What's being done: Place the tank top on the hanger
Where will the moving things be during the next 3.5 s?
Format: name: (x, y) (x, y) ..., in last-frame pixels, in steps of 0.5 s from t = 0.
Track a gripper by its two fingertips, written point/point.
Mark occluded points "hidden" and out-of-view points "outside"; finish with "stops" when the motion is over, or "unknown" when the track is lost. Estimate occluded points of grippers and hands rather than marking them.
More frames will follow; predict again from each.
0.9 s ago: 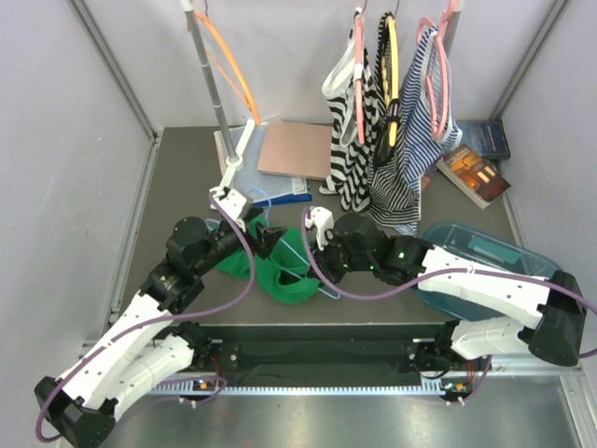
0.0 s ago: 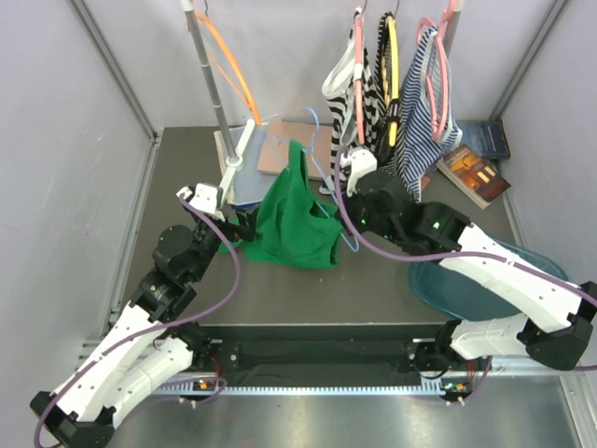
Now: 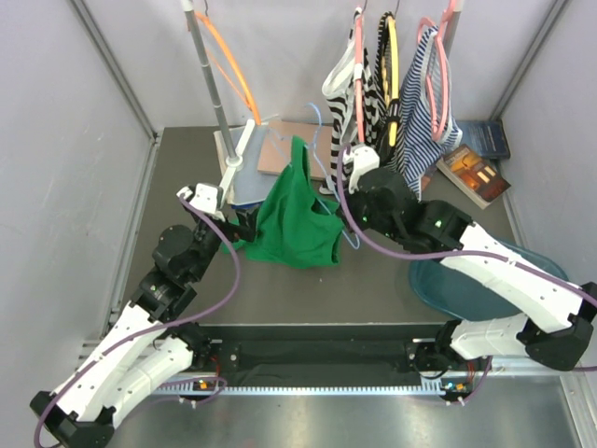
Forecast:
green tank top: (292, 213) (296, 177) (303, 143) (317, 123) (318, 131) (321, 134) stops
light blue wire hanger: (316, 175) (312, 125) (311, 80) (324, 61) (324, 70) (334, 74) stops
robot's left gripper: (222, 195)/(257, 205) (217, 194)/(253, 204) (218, 194)/(254, 204) (218, 194)/(254, 204) (217, 194)/(253, 204) (211, 194)/(248, 203) (202, 196)/(240, 201) (194, 197)/(232, 198)
robot's right gripper: (339, 210)/(339, 210) (328, 159)/(328, 159) (330, 110)/(330, 110) (337, 86)/(337, 86) (334, 100)/(334, 100) (333, 97)/(346, 97) (319, 114)/(354, 99) (333, 199)/(363, 177)

